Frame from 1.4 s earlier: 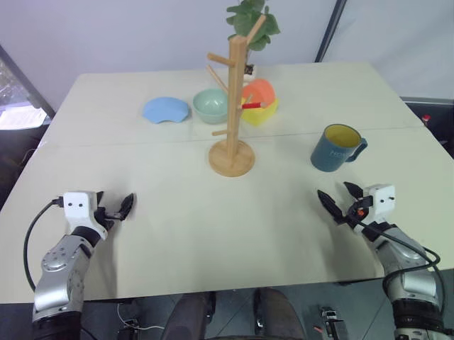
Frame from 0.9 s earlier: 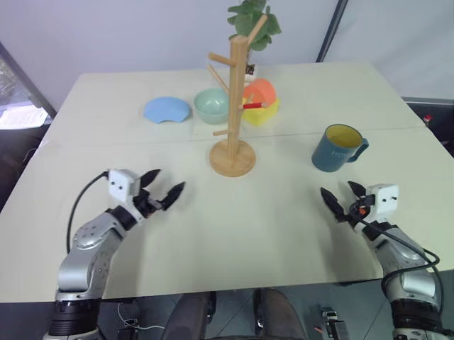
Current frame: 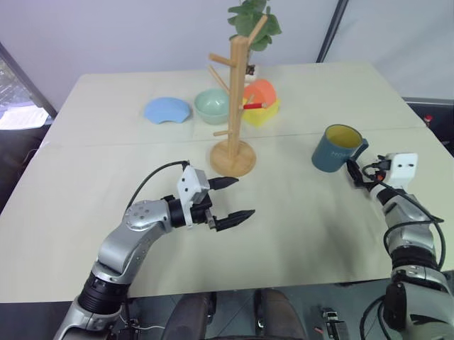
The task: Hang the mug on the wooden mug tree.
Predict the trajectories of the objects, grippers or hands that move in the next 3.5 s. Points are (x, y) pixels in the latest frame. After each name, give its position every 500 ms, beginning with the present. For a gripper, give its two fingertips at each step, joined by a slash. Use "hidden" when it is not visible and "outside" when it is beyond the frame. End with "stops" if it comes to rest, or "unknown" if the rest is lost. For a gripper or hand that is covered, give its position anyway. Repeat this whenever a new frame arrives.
teal mug with yellow interior: (338, 148) (336, 150) (323, 149) (278, 138) (253, 131) (240, 129) (240, 134) (243, 135)
left gripper: (239, 180)/(255, 211) (236, 178)/(253, 208) (223, 171)/(241, 200) (206, 160)/(225, 187) (197, 154)/(218, 179) (196, 150)/(217, 175) (186, 148)/(209, 172) (152, 150)/(179, 163)
right gripper: (348, 158)/(377, 156) (349, 155)/(363, 152) (340, 147)/(345, 142) (294, 123)/(298, 117) (267, 112)/(271, 106) (253, 109)/(256, 101) (255, 113)/(263, 97) (303, 115)/(316, 105)

